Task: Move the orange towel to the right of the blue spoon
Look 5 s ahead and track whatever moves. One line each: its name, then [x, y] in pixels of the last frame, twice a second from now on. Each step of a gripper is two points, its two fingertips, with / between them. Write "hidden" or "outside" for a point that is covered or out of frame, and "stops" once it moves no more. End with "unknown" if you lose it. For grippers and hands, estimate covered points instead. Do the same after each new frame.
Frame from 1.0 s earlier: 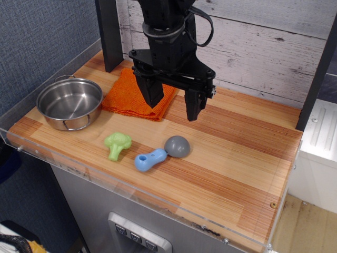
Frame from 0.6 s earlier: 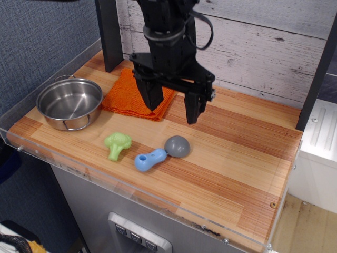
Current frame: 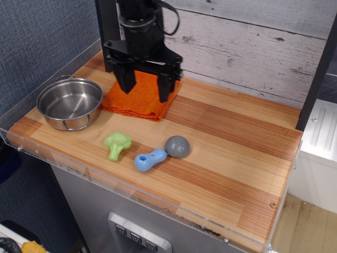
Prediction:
orange towel: [141, 94] [141, 94] [141, 94] [141, 94] [142, 94] [166, 98] [200, 108] [236, 126] [249, 158] [230, 182] [230, 183]
black robot gripper: [127, 93]/[163, 102] [119, 84]/[154, 91] [126, 85]/[158, 90] [125, 97]/[155, 102] [126, 100]/[156, 105] [150, 100]/[180, 108] [181, 106]/[212, 117] [215, 123]/[246, 138] [227, 153]/[260, 172] [206, 179]/[240, 201] [210, 162]/[248, 184]

